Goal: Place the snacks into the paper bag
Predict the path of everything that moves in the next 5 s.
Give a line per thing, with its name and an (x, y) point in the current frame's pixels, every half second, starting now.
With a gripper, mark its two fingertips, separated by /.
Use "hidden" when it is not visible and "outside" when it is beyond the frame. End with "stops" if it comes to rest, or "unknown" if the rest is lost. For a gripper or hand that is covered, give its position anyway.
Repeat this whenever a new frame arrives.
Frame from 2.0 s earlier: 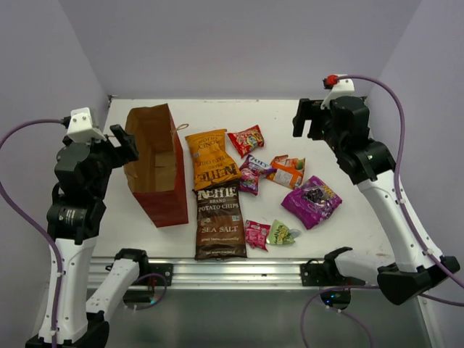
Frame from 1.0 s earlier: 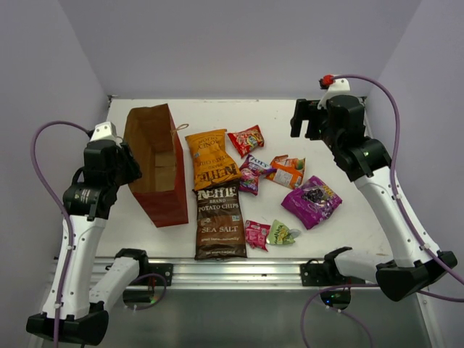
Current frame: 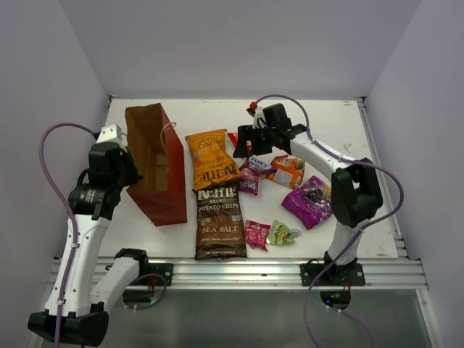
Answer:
red paper bag: (157, 165) (159, 164) (162, 163) (162, 163) (163, 163) (163, 163) (163, 163) (161, 164) (163, 164) (166, 162) (166, 161)
yellow-orange Kettle chip bag: (212, 159) (212, 159) (214, 157) (220, 131) (210, 87) (159, 93) (136, 124) (151, 151) (158, 161) (163, 156) (164, 156)
red snack packet: (246, 140) hidden hidden hidden (260, 141) stops
robot's right gripper: (234, 156)/(250, 154) (218, 166)/(232, 162) (226, 167)/(228, 166) (232, 140)/(232, 140) (209, 70)/(210, 70) (156, 77)/(156, 77) (140, 113)/(140, 113) (147, 146)/(152, 142) (158, 137)/(174, 120) (219, 206)/(238, 191) (224, 222)/(242, 212)

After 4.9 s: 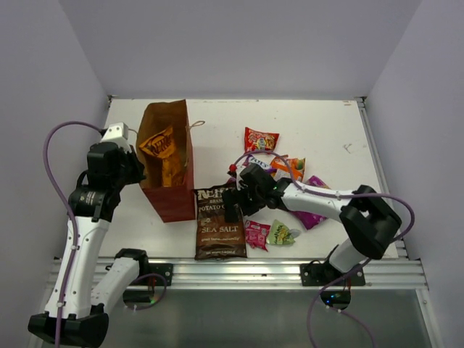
red paper bag: (167, 161) (165, 162) (165, 162) (165, 162) (165, 163) (164, 163) (164, 163) (166, 163) (168, 166) (172, 167) (173, 167)
brown Kettle sea salt chip bag: (220, 221) (212, 221) (232, 153) (195, 111) (176, 115) (167, 141) (164, 152) (161, 165) (164, 174) (185, 167) (189, 165)
robot's right gripper: (226, 220)/(244, 210) (227, 219)/(227, 218) (237, 139)/(237, 139) (207, 74)/(207, 74) (182, 92)/(182, 91) (177, 126)/(177, 125) (171, 129)/(171, 129) (159, 147)/(159, 144) (150, 179)/(156, 152) (167, 136)/(184, 110) (270, 130)/(299, 125)

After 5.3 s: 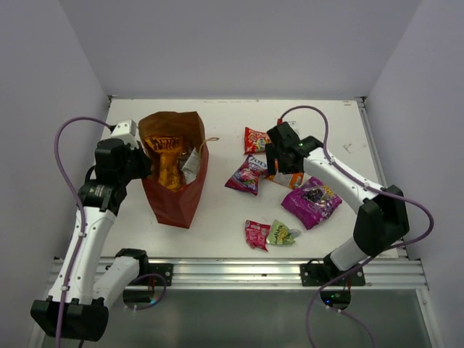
brown Kettle sea salt chip bag: (189, 165) (189, 165) (191, 164) (193, 164) (194, 165) stops
large magenta candy bag: (312, 202) (311, 205) (279, 149) (233, 103) (184, 136) (177, 168) stops
purple Fox's berries candy bag: (249, 175) (249, 175) (244, 172) (239, 169) (239, 169) (239, 169) (239, 169) (239, 169) (247, 159) (252, 126) (216, 89)
orange candy packet: (286, 171) (285, 171) (278, 162) (272, 154) stops
red snack packet: (260, 141) (260, 141) (254, 135) (248, 129) (248, 129) hidden (248, 129) stops
robot's right gripper: (276, 171)/(302, 169) (290, 202)/(309, 202) (299, 191)/(299, 191) (229, 96)/(230, 96) (183, 134)/(184, 134) (174, 144)/(190, 135) (250, 151)/(274, 146) (237, 169)/(258, 164) (240, 163)/(242, 163) (254, 122)/(257, 121) (206, 96)/(209, 94)

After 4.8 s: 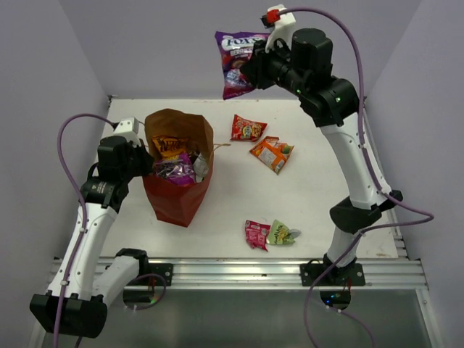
purple Fox's berries candy bag: (241, 63) (178, 129) (186, 152) (186, 151) (185, 151) (184, 150) (184, 150) (187, 151) stops
orange candy packet: (272, 154) (272, 154) (272, 154) (272, 154) (272, 147) (271, 128) (218, 66) (174, 155) (172, 161) stops
robot's right gripper: (241, 68)/(245, 67) (182, 129)/(185, 128) (178, 125)/(198, 111) (257, 132)/(280, 127) (266, 155)/(285, 151) (276, 143)/(276, 142) (218, 68)/(219, 68) (167, 146)/(182, 139) (210, 147)/(230, 132) (255, 224)/(276, 213) (243, 243)/(262, 229)

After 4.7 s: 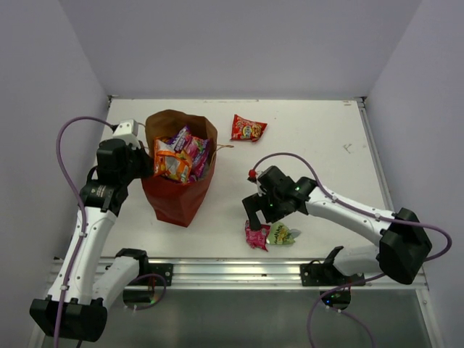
small pink snack packet: (257, 235) (257, 235) (258, 229) (232, 165) (208, 148) (205, 170) stops
small green snack packet: (282, 233) (282, 233) (282, 233) (282, 233) (282, 233) (282, 233) (282, 233) (283, 233) (282, 236) (241, 187) (187, 131)
robot's right gripper: (251, 229)/(272, 218) (244, 246)/(263, 233) (251, 239)/(255, 236) (232, 152)/(235, 150) (173, 167)/(186, 154) (216, 168)/(237, 149) (265, 236)/(286, 225) (264, 240)/(285, 231) (276, 236)/(276, 236) (238, 171)/(238, 171) (184, 125)/(184, 125)

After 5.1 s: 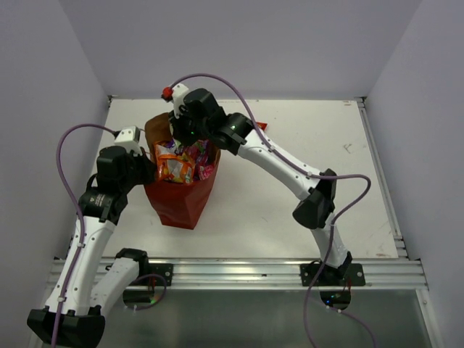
red snack packet: (248, 129) (248, 129) (248, 129) (247, 129) (247, 129) (243, 107) (199, 90) (175, 160) (185, 164) stops
robot's right gripper: (175, 135)/(175, 135) (169, 129)/(190, 114) (244, 100)/(267, 95) (241, 129)/(258, 126) (249, 130)/(250, 129) (250, 117)/(250, 117) (208, 72)/(208, 72) (170, 143)/(185, 131) (210, 147)/(232, 132) (211, 162)/(234, 151) (208, 157)/(222, 151)

